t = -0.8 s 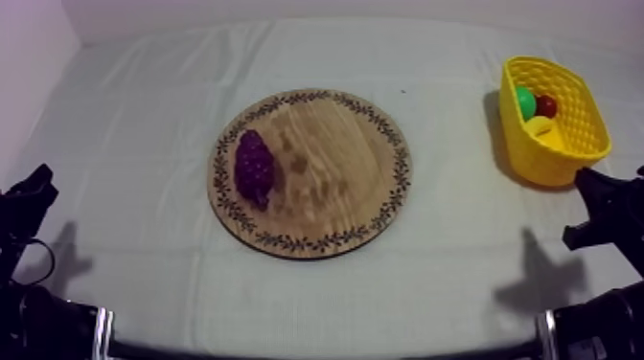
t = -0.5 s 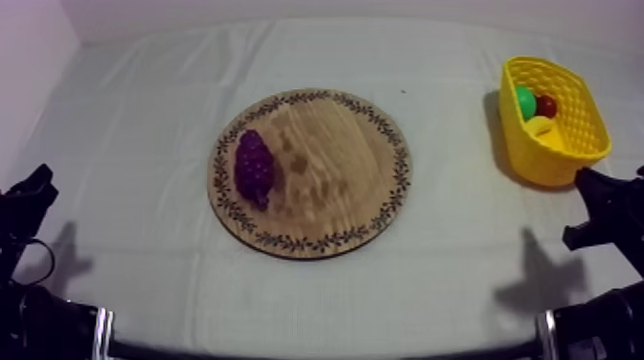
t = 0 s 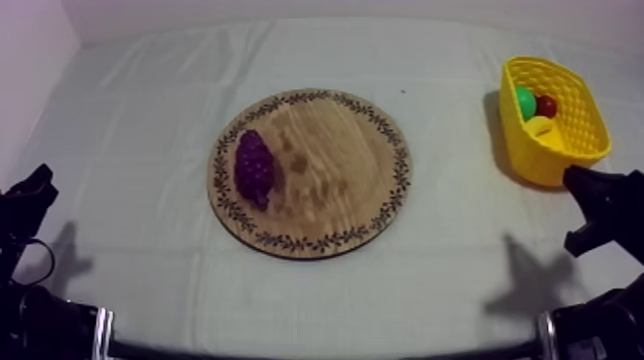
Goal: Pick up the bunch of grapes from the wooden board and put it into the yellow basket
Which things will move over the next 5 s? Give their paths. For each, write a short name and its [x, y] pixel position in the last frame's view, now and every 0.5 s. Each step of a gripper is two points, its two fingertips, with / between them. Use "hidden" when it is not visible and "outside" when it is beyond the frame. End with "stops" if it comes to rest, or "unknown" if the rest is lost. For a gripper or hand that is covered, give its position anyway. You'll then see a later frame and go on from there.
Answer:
purple grape bunch: [255, 169] [255, 169] [255, 169] [255, 169] [255, 169] [255, 169] [255, 169] [255, 169] [255, 169] [256, 169] [255, 149]
robot's right gripper: [571, 175]/[572, 175] [569, 95]/[569, 95] [505, 5]/[505, 5] [384, 10]/[385, 10] [298, 56]/[299, 55] [257, 77]/[313, 56] [246, 113]/[316, 87] [236, 150]/[298, 124] [234, 173]/[290, 148] [244, 161]/[280, 144] [240, 140]/[278, 123]

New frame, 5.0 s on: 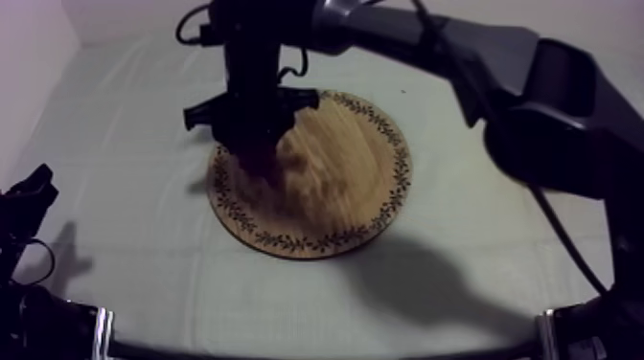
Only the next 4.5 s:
purple grape bunch: [255, 149] [271, 95] [401, 62] [523, 51] [564, 78] [556, 126] [557, 141] stops
robot's right gripper: [240, 140]/[278, 123] [250, 78]/[297, 62] [370, 37]/[412, 29] [508, 42]/[543, 42] [555, 72]/[588, 76] [527, 93]/[571, 96] [550, 76]/[586, 79] [588, 100]/[600, 101] [596, 158]/[597, 157] [592, 183]/[593, 183]

